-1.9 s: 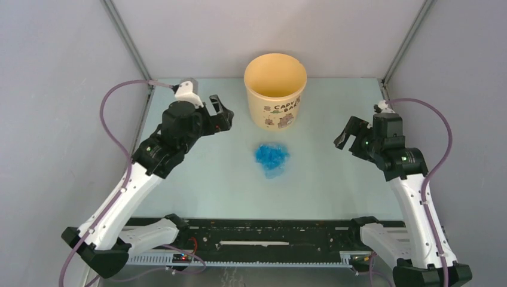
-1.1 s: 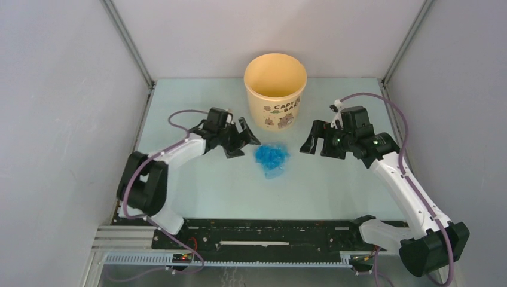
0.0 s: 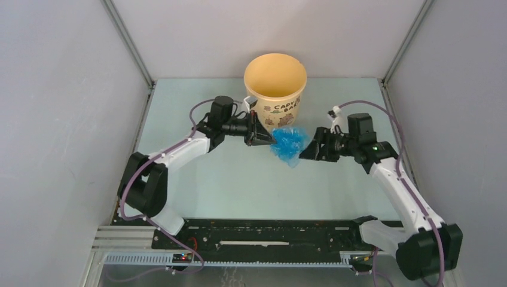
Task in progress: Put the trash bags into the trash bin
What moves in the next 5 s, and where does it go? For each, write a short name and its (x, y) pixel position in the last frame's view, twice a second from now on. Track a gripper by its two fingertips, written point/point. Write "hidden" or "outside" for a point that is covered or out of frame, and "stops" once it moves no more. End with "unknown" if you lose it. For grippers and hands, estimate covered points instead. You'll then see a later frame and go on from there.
blue plastic trash bag: (289, 143) (289, 143) (286, 143) (283, 153) (282, 155) (288, 153) (288, 170) (275, 163) (264, 163) (258, 157) (255, 174)
robot's left gripper: (277, 142)/(277, 142) (277, 140)/(277, 140) (276, 140)/(276, 140) (256, 149)/(270, 140) (264, 144)/(281, 151) (253, 143)/(269, 142) (266, 157)/(280, 157) (260, 156)/(260, 156) (248, 157)/(248, 157) (233, 140)/(233, 140) (234, 177)/(234, 177)
robot's right gripper: (300, 156)/(311, 157) (291, 151)/(296, 151) (288, 151)/(294, 151) (293, 143)/(293, 143) (288, 142)/(288, 142) (291, 145)/(291, 145) (289, 148)/(289, 148) (293, 156)/(293, 156) (300, 169)/(300, 169) (301, 152)/(301, 152) (289, 187)/(289, 187)

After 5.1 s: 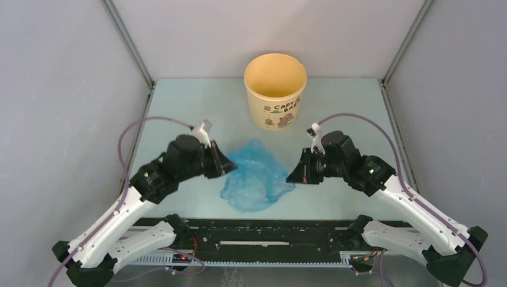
blue plastic trash bag: (254, 178) (258, 173) (265, 173) (267, 169) (269, 173) (268, 179) (266, 171) (265, 157) (252, 129) (250, 170) (242, 111)
robot's left gripper: (237, 167)/(237, 167) (243, 148)/(243, 148) (244, 144)/(244, 144) (240, 139)/(240, 139) (226, 150)/(239, 144) (226, 179)/(240, 172) (236, 180)/(242, 176) (226, 144)/(226, 144) (176, 111)/(176, 111) (215, 186)/(215, 186) (201, 107)/(201, 107)
robot's right gripper: (288, 180)/(288, 180) (289, 171)/(305, 170) (291, 176)/(301, 173) (296, 176)/(300, 174) (299, 171)/(299, 171) (296, 165)/(296, 165) (294, 158)/(294, 158) (303, 160)/(303, 160) (314, 122)/(314, 122) (288, 204)/(288, 204) (281, 133)/(281, 133)

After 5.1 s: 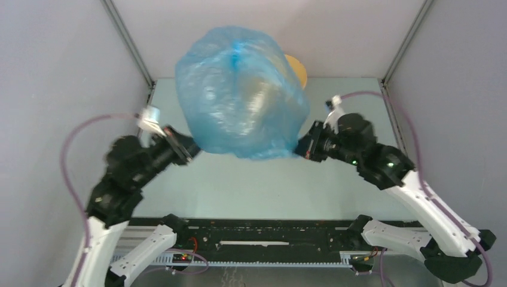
blue plastic trash bag: (240, 95) (249, 164) (242, 181) (233, 171) (214, 130) (211, 140) (201, 161) (188, 173) (184, 167) (181, 162) (178, 161)
yellow trash bin: (275, 91) (275, 91) (275, 91) (275, 91) (275, 91) (275, 91) (275, 91) (275, 91) (273, 92) (276, 103) (284, 125)
robot's left gripper: (210, 138)/(210, 138) (207, 174)/(207, 174) (209, 163)/(209, 163) (198, 111)/(198, 111) (188, 145)/(188, 145) (154, 120)/(154, 120) (152, 117)/(152, 117) (161, 118)/(161, 118) (163, 123)/(163, 123) (151, 122)/(151, 122) (153, 123)/(153, 123)
robot's right gripper: (286, 150)/(286, 150) (283, 188)/(283, 188) (287, 175)/(287, 175) (255, 138)/(255, 138) (265, 165)/(265, 165) (263, 136)/(263, 136) (267, 112)/(278, 119) (295, 81)/(310, 95) (292, 87)/(301, 93) (302, 111)/(302, 111) (319, 130)/(319, 130)

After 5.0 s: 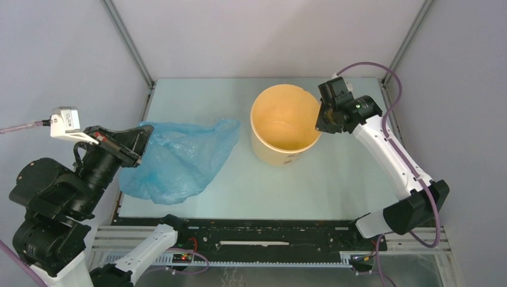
blue plastic trash bag: (177, 160) (181, 169) (187, 183) (191, 195) (191, 200) (185, 198) (184, 186) (225, 125) (256, 94) (279, 81) (296, 95)
yellow trash bin: (285, 124) (278, 136) stops
robot's left gripper: (153, 122)/(153, 122) (150, 127)/(150, 127) (148, 129)/(148, 129) (148, 141)/(148, 141) (150, 141)/(150, 141) (150, 140)/(150, 140) (153, 132)/(153, 132) (182, 61)/(182, 61) (237, 27)/(237, 27) (251, 20)/(251, 20) (249, 52)/(249, 52)
robot's right gripper: (320, 129)/(320, 129) (307, 133)/(316, 133) (305, 115)/(328, 118) (252, 120)/(271, 127) (240, 144)/(259, 150) (237, 142)/(249, 149) (238, 136)/(238, 136) (296, 67)/(296, 67) (334, 69)/(334, 69) (347, 72)/(347, 72) (353, 83)/(353, 83)

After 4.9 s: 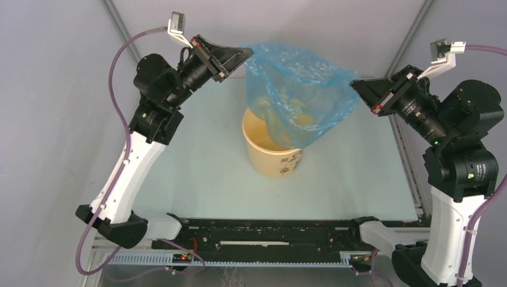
blue plastic trash bag: (299, 93) (277, 107) (285, 107) (287, 108) (282, 111) (276, 115) (271, 118) stops
robot's left gripper: (252, 49)/(252, 49) (219, 65)/(219, 65) (233, 73)/(233, 73) (236, 74)/(236, 74) (232, 74)/(232, 74) (233, 82)/(233, 82) (232, 95)/(232, 95) (233, 102)/(233, 102) (232, 97)/(232, 97) (228, 102)/(232, 99) (236, 122)/(236, 122)
robot's right gripper: (354, 80)/(354, 80) (317, 91)/(317, 91) (329, 89)/(329, 89) (334, 69)/(352, 71) (265, 114)/(275, 111) (267, 125)/(277, 121) (265, 134)/(275, 130) (267, 142)/(280, 136) (283, 108)/(306, 104) (290, 128)/(313, 127) (301, 141)/(309, 140)

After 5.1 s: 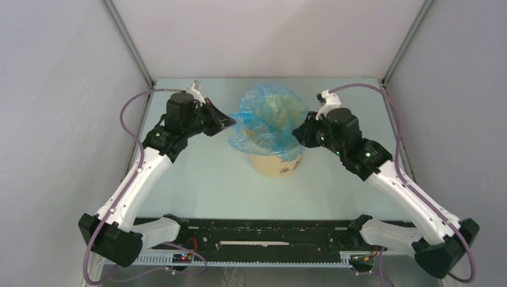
robot's right gripper: (295, 132)/(296, 132) (300, 127)/(319, 126) (284, 113)/(306, 115) (282, 128)/(302, 127) (296, 131)/(306, 129) (309, 130)/(323, 130) (282, 122)/(305, 120) (279, 128)/(300, 124) (272, 98)/(290, 96) (264, 119)/(276, 117) (263, 129)/(280, 125)

